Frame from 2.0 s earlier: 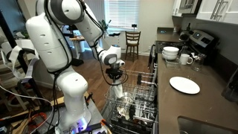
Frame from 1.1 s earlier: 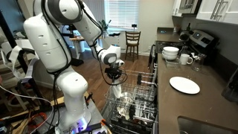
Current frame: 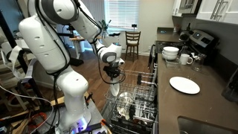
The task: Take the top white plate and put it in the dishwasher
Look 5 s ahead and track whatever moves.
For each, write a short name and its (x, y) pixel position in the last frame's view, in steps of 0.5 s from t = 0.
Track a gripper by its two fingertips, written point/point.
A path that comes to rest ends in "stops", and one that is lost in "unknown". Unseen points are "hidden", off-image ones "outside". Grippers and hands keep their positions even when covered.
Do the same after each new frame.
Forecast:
white plate: (115, 87) (115, 88) (115, 89) (115, 90) (116, 91) (116, 92) (115, 92) (115, 93) stops
gripper: (112, 80)/(111, 80) (112, 81)/(111, 81) (111, 83)/(111, 83) (113, 83)/(113, 83) (114, 84)/(114, 84) (114, 86)/(114, 86) (114, 86)/(114, 86) (114, 87)/(114, 87) (115, 87)/(114, 87) (116, 87)/(113, 86) (118, 86)/(112, 84)

